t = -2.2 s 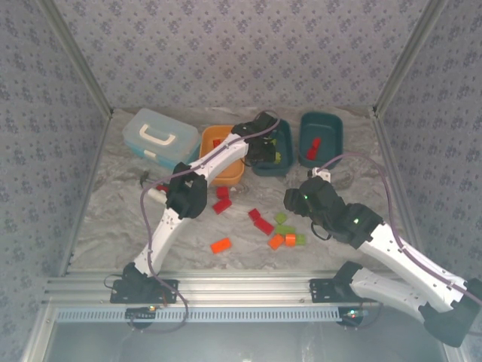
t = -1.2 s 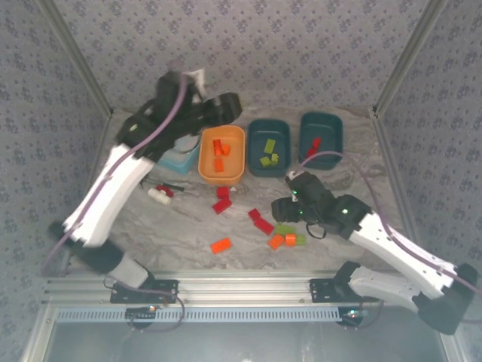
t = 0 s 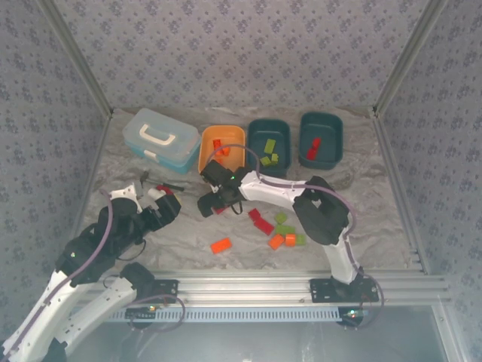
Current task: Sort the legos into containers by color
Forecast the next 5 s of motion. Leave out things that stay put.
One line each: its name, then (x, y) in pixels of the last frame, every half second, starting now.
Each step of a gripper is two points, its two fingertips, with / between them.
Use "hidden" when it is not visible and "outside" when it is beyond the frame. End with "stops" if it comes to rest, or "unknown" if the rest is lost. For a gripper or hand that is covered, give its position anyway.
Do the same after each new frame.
long red brick: (221, 205) hidden hidden hidden hidden hidden (328, 140) hidden (329, 141) stops
robot's left gripper: (155, 212)/(177, 200) (157, 210)/(178, 198) (164, 208)/(184, 197) (206, 189)/(228, 180) (218, 181)/(239, 173) (219, 181)/(240, 173) (217, 188)/(239, 182) (196, 219)/(221, 215) (200, 245)/(227, 239) (208, 251)/(233, 244) (212, 245)/(226, 240)
robot's right gripper: (207, 209)/(229, 198) (216, 212)/(234, 201) (223, 213)/(237, 205) (293, 149)/(310, 152) (320, 129)/(332, 138) (319, 133)/(327, 145) (318, 127)/(328, 144) (281, 119)/(306, 130) (260, 225)/(285, 213) (263, 226)/(287, 214) (264, 225)/(289, 214)

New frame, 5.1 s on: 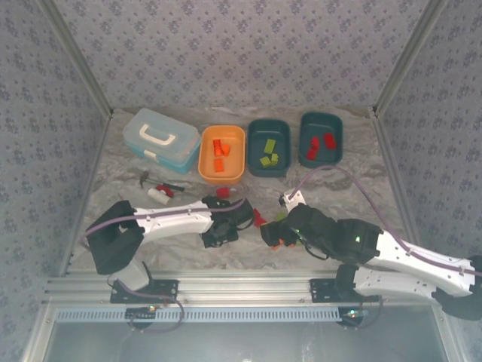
square green brick: (280, 218) (280, 218) (280, 218) (280, 218) (280, 218) (280, 218) (280, 218) hidden hidden (279, 151) (281, 151)
robot's left gripper: (211, 240)/(226, 236) (208, 164)/(222, 159) (223, 159)/(236, 154) (223, 164)/(238, 155) (220, 156)/(239, 144) (204, 183)/(227, 175) (196, 190)/(219, 183) (193, 198)/(214, 191) (204, 189)/(225, 180) (206, 185)/(226, 176) (208, 187)/(228, 178)
robot's right gripper: (264, 225)/(289, 214) (258, 193)/(280, 190) (255, 183)/(276, 183) (269, 187)/(290, 190) (278, 208)/(298, 211) (277, 209)/(293, 217) (277, 213)/(286, 218) (279, 207)/(284, 210) (279, 137)/(284, 140) (278, 143)/(282, 145) (273, 138)/(286, 145)

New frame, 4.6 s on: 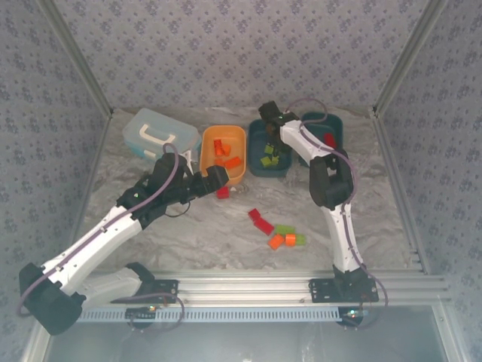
short orange brick: (276, 241) (276, 241) hidden hidden hidden hidden hidden hidden (235, 138) (237, 152) (241, 152)
robot's left gripper: (206, 185)/(226, 176) (210, 191)/(230, 183) (234, 216)/(255, 223) (263, 232)/(279, 244) (262, 238)/(276, 248) (273, 239)/(280, 244) (261, 219)/(269, 222) (234, 157)/(242, 158) (232, 136)/(239, 136) (232, 146)/(243, 146) (218, 129)/(237, 126)
robot's right gripper: (279, 143)/(284, 146) (270, 136)/(284, 142) (277, 145)/(296, 149) (293, 212)/(309, 209) (292, 211)/(308, 207) (298, 207)/(316, 203) (295, 208)/(311, 202) (257, 188)/(275, 181) (247, 185)/(266, 177) (247, 186)/(267, 180) (230, 207)/(253, 200)

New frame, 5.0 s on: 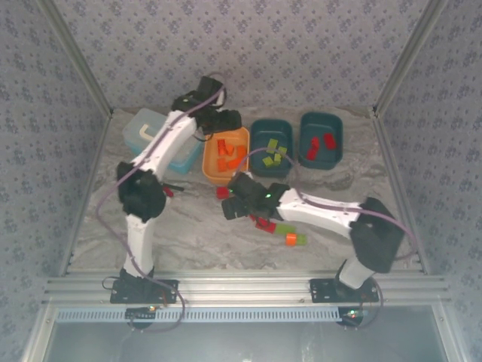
square red brick: (222, 192) hidden hidden hidden hidden hidden (315, 134) stops
robot's left gripper: (217, 129)/(236, 125) (172, 166)/(193, 156) (170, 191)/(189, 181) (181, 199)/(199, 192) (218, 200)/(237, 196) (236, 200)/(256, 197) (247, 201)/(267, 201) (264, 215)/(284, 218) (276, 233)/(295, 235) (281, 236)/(297, 237) (284, 236)/(292, 237)
robot's right gripper: (230, 207)/(253, 200) (213, 202)/(234, 198) (217, 195)/(227, 194) (228, 207)/(238, 205) (304, 145)/(313, 149) (313, 125)/(321, 129) (311, 129)/(323, 136) (309, 113)/(325, 120) (312, 193)/(329, 197) (312, 197)/(329, 201) (316, 196)/(333, 199)

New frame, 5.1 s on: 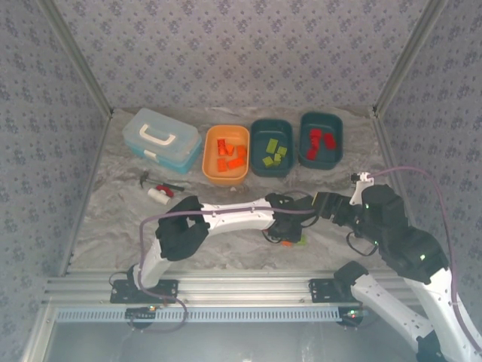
rounded orange brick: (286, 239) (260, 191) (239, 167) (221, 148) (215, 153) (213, 157) stops
small red brick: hidden (252, 212) (252, 212) (252, 212) (252, 212) hidden hidden hidden hidden (307, 146) (305, 149)
robot's left gripper: (282, 236)/(290, 237) (256, 189)/(263, 188) (221, 145)/(227, 144) (214, 146)/(220, 146) (209, 151)/(220, 151) (202, 140)/(220, 138) (183, 168)/(204, 160) (198, 204)/(218, 203) (232, 206)/(252, 207) (256, 207)/(275, 210) (272, 211)/(291, 217)
robot's right gripper: (316, 196)/(333, 199) (306, 194)/(321, 196) (285, 195)/(300, 198) (273, 204)/(288, 206) (265, 214)/(282, 214) (246, 217)/(265, 209) (248, 217)/(258, 211) (254, 200)/(261, 197) (304, 137)/(312, 140) (304, 140)/(312, 144) (304, 138)/(317, 144)

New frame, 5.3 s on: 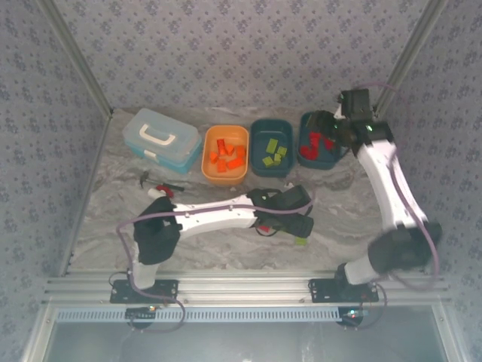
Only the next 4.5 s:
square green brick: (300, 239) hidden hidden hidden hidden hidden hidden (258, 151) stops
robot's left gripper: (284, 220)/(305, 228) (288, 238)/(310, 243) (297, 240)/(305, 242) (286, 214)/(293, 216) (265, 148)/(271, 148) (257, 152)/(263, 152) (256, 152)/(268, 152) (243, 138)/(260, 135) (194, 191)/(212, 182) (189, 202)/(204, 192)
robot's right gripper: (313, 124)/(331, 132) (323, 156)/(345, 164) (321, 159)/(342, 167) (322, 170)/(341, 173) (302, 197)/(317, 199) (297, 206)/(311, 209) (290, 214)/(307, 216) (267, 227)/(286, 220) (253, 228)/(270, 218) (254, 225)/(263, 218)

